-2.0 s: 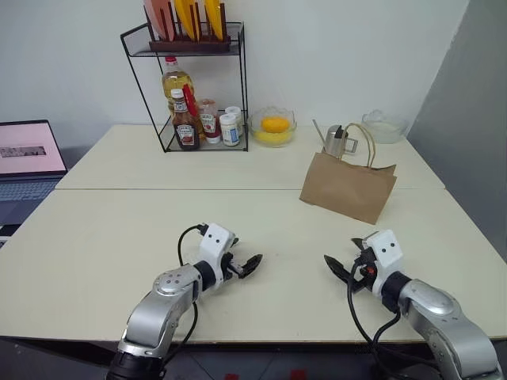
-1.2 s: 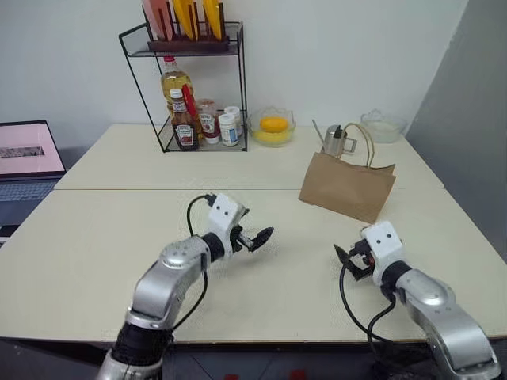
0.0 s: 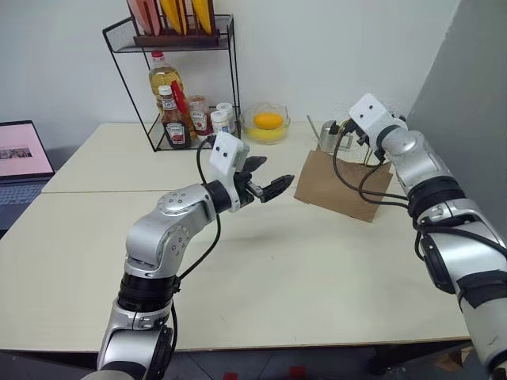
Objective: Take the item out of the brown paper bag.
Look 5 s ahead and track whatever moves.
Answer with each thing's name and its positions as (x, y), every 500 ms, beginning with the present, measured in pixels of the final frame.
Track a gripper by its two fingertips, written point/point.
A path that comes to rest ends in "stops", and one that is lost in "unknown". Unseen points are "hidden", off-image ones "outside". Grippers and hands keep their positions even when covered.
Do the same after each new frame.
brown paper bag: (343, 184) (341, 184) (309, 169) (284, 182) (268, 183) (261, 190) (258, 192) (260, 192) (262, 203) (261, 216) (264, 225)
left gripper: (295, 177)/(267, 158) (290, 175)/(263, 156) (274, 177)/(247, 158) (271, 175)/(245, 156) (269, 174)/(242, 155) (267, 173)/(239, 154) (263, 176)/(236, 158) (234, 147)/(206, 137) (245, 172)/(223, 159) (258, 220)/(246, 203) (273, 231)/(255, 213)
right gripper: (345, 130)/(353, 124) (333, 129)/(337, 126) (314, 113)/(318, 111) (280, 116)/(284, 114) (263, 117)/(267, 114) (253, 120)/(257, 117) (252, 142)/(258, 138) (284, 148)/(312, 120) (307, 195)/(333, 170) (320, 220)/(345, 198) (322, 221)/(347, 200)

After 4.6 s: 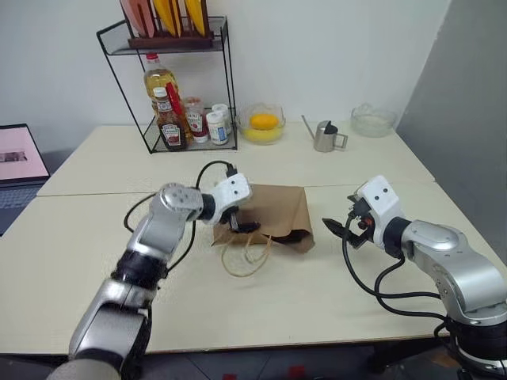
brown paper bag: (263, 219) (265, 226) (266, 233) (267, 235) (267, 235) (268, 235) (271, 235) (275, 239) stops
left gripper: (261, 225)/(247, 207) (275, 232)/(257, 214) (290, 239)/(267, 222) (261, 252)/(248, 225) (236, 291)/(247, 247) (226, 306)/(242, 262) (201, 278)/(220, 241) (224, 267)/(245, 230) (235, 269)/(260, 235) (243, 273)/(273, 245) (256, 301)/(288, 267)
right gripper: (322, 218)/(348, 197) (322, 222)/(347, 201) (322, 226)/(347, 205) (321, 249)/(342, 224) (312, 296)/(322, 259) (306, 307)/(314, 267) (305, 310)/(312, 270) (304, 310)/(311, 269) (303, 316)/(308, 274) stops

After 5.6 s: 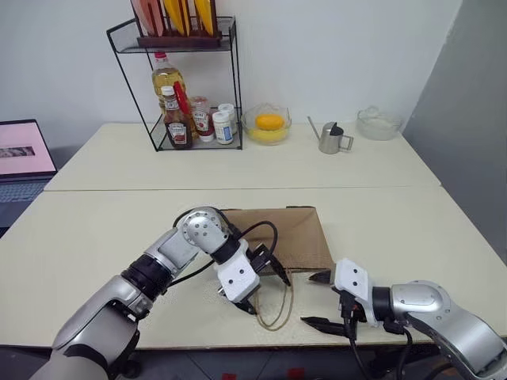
left gripper: (257, 313)/(290, 285) (268, 295)/(288, 277) (278, 275)/(287, 266) (285, 262)/(287, 258) (286, 261)/(288, 256) (286, 261)/(287, 256) (284, 260)/(287, 255) stops
right gripper: (300, 318)/(308, 279) (299, 326)/(301, 285) (295, 334)/(291, 290) (288, 323)/(283, 283) (284, 296)/(283, 274) (290, 292)/(289, 282) (292, 308)/(292, 282) (290, 319)/(289, 282) (290, 324)/(287, 286) (306, 324)/(304, 286) (313, 317)/(313, 288)

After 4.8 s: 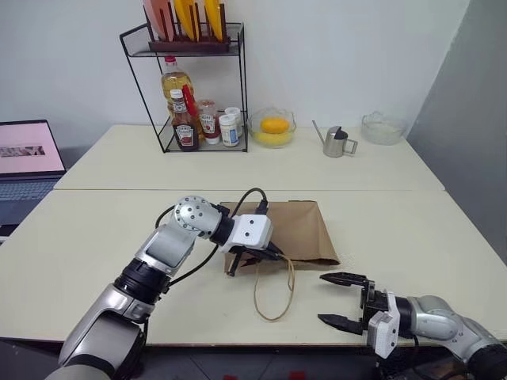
brown paper bag: (279, 237) (274, 235) (272, 234) (265, 227) (256, 213) (261, 215) (263, 214) (261, 209) (264, 215) (270, 211) (263, 199)
orange soda bottle: hidden hidden hidden hidden (252, 221) (258, 217) (259, 217) (257, 217) (270, 224) (276, 216) (301, 165)
left gripper: (281, 259)/(284, 255) (284, 258)/(286, 254) (284, 258)/(286, 254) (280, 232)/(283, 228) (273, 166)/(274, 162) (277, 158)/(279, 154) (281, 159)/(282, 155) (282, 156)/(284, 152) (283, 154)/(284, 150) (280, 154)/(281, 150) (265, 156)/(267, 152)
right gripper: (318, 315)/(319, 277) (305, 319)/(304, 303) (279, 305)/(278, 294) (272, 292)/(272, 289) (270, 289)/(269, 286) (284, 298)/(285, 271) (264, 241)/(274, 219) (255, 230)/(267, 206) (258, 237)/(266, 211) (266, 230)/(272, 204) (280, 180)/(310, 147)

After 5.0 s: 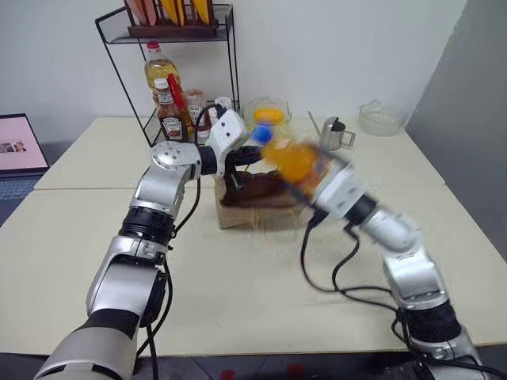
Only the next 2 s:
brown paper bag: (263, 199) (259, 195) (254, 194) (252, 193) (265, 192)
orange soda bottle: (301, 165) (354, 145) (368, 205) (373, 239) (379, 255)
left gripper: (265, 156)/(267, 152) (256, 161)/(255, 153) (246, 162)/(242, 151) (199, 190)/(182, 178) (169, 275)/(132, 270)
right gripper: (280, 180)/(310, 147) (336, 164)/(368, 126) (353, 218)/(372, 185) (359, 244)/(382, 221) (374, 275)/(414, 274)

